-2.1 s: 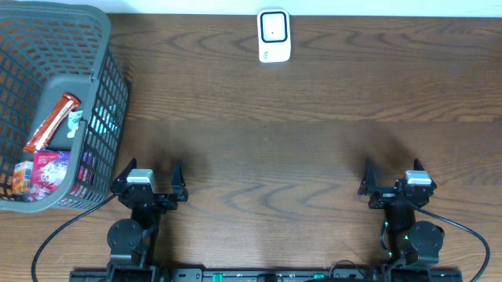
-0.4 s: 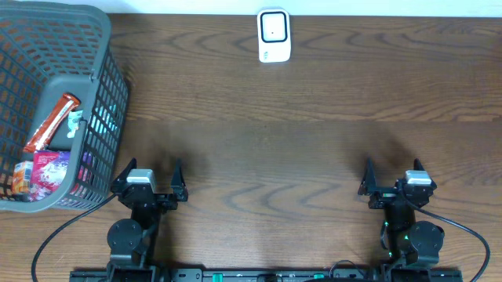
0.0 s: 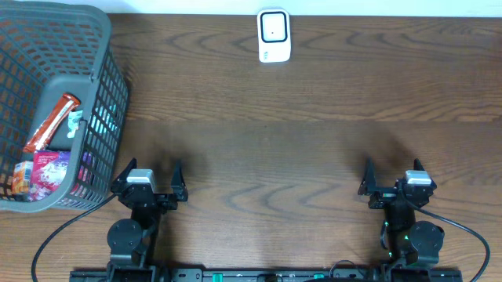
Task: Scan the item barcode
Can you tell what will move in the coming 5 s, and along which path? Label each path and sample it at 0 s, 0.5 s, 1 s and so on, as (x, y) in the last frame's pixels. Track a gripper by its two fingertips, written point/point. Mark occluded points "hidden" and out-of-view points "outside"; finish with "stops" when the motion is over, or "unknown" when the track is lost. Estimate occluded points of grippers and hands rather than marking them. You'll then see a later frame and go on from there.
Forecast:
pink and purple pack: (59, 174) (59, 174) (59, 174) (59, 174) (59, 174) (59, 174) (59, 174) (59, 174) (59, 174) (57, 175) (33, 130)
left gripper: (134, 158)/(179, 160) (134, 158)/(179, 160) (134, 158)/(179, 160) (137, 150)/(184, 163) (128, 137)/(175, 159) (73, 103)/(111, 126) (17, 69)/(47, 94) (33, 111)/(59, 125) (46, 147)/(68, 152) (49, 155)/(64, 158) (22, 103)/(35, 108)

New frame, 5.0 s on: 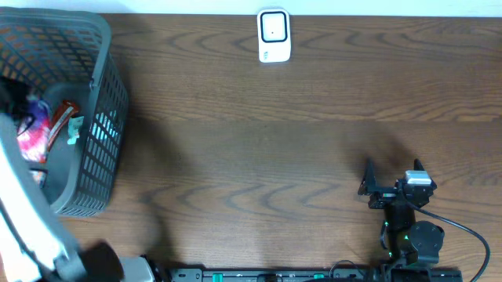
pink and purple pack: (33, 130) (120, 88) (251, 83) (275, 122) stops
teal packet: (89, 128) (89, 128) (89, 128) (89, 128) (89, 128) (89, 128) (89, 128) (107, 116) (150, 87) (193, 58) (227, 94)
left gripper: (22, 103)/(35, 108) (115, 71)/(123, 86) (257, 75)/(264, 94) (245, 97)/(263, 106) (100, 33)/(115, 59) (42, 72)/(65, 89) (73, 98)/(88, 111) (95, 104)/(105, 115) (139, 76)/(148, 92) (184, 49)/(191, 69) (221, 87)/(234, 93)

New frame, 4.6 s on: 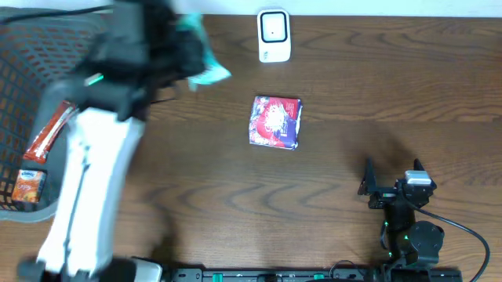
teal packet: (202, 52) (233, 105) (239, 115) stops
red candy bar: (52, 131) (52, 131) (52, 131) (52, 131) (52, 131) (52, 131) (52, 131) (52, 131) hidden (67, 135) (85, 133)
left gripper: (193, 44)/(199, 64) (228, 97)/(242, 101) (149, 84)/(167, 91) (40, 53)/(63, 70) (33, 72)/(55, 82) (52, 103)/(72, 102) (59, 115)/(80, 112) (62, 116)/(80, 116) (63, 119)/(78, 120) (66, 125)/(78, 126) (42, 98)/(58, 109)

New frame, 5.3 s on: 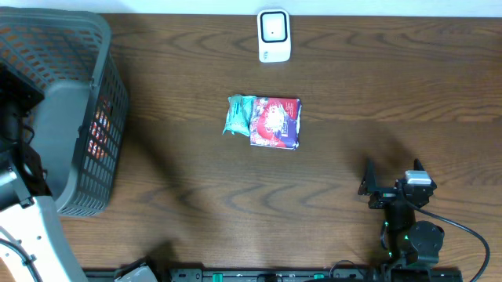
red candy bar: (99, 130) (99, 130) (95, 132) (83, 123) (69, 88) (105, 49) (197, 79) (216, 100) (217, 116) stops
left gripper: (24, 80)/(43, 97) (63, 78)/(83, 100) (74, 124)/(89, 127) (75, 119)/(84, 121) (66, 84)/(75, 91) (102, 55)/(114, 65) (197, 88)/(212, 90) (213, 105)/(231, 108) (223, 110)/(245, 110) (72, 31)/(85, 55) (30, 138)/(45, 133)

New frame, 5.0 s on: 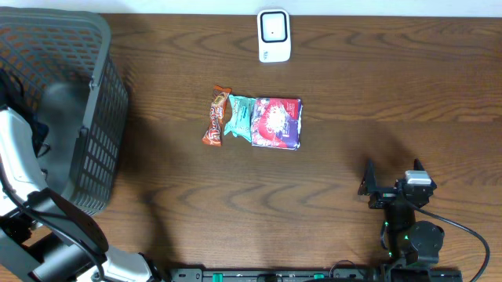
small orange tissue pack: hidden hidden (25, 188) (63, 115) (163, 66) hidden (233, 171) stops
left gripper: (30, 138)/(45, 133) (35, 160)/(55, 157) (25, 174)/(45, 172) (61, 109)/(77, 117) (158, 66)/(169, 85) (231, 136)/(246, 130) (235, 118)/(238, 132) (192, 123)/(198, 137) (185, 128)/(191, 143) stops
right gripper: (369, 158)/(417, 159) (369, 158)/(417, 159) (369, 158)/(417, 159) (369, 158)/(417, 159) (369, 158)/(417, 159) (369, 158)/(417, 159) (369, 157)/(417, 157) (362, 157)/(409, 140) (365, 145)/(409, 126) (332, 131)/(348, 130) (303, 122)/(310, 127)

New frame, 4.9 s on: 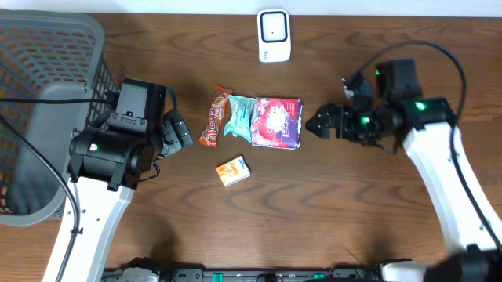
pink and purple pack: (277, 123) (277, 123) (275, 123) (287, 122) (337, 110) (337, 110) (337, 110) (332, 111) (314, 67) (280, 20) (279, 16)
right gripper: (306, 125)/(312, 130) (291, 109)/(301, 114) (282, 121)/(289, 122) (300, 114)/(306, 118) (326, 108)/(336, 113) (332, 94)/(340, 98) (348, 101)/(357, 105) (339, 115)/(346, 118) (316, 77)/(322, 81) (283, 28)/(288, 34) (279, 28)/(285, 33)

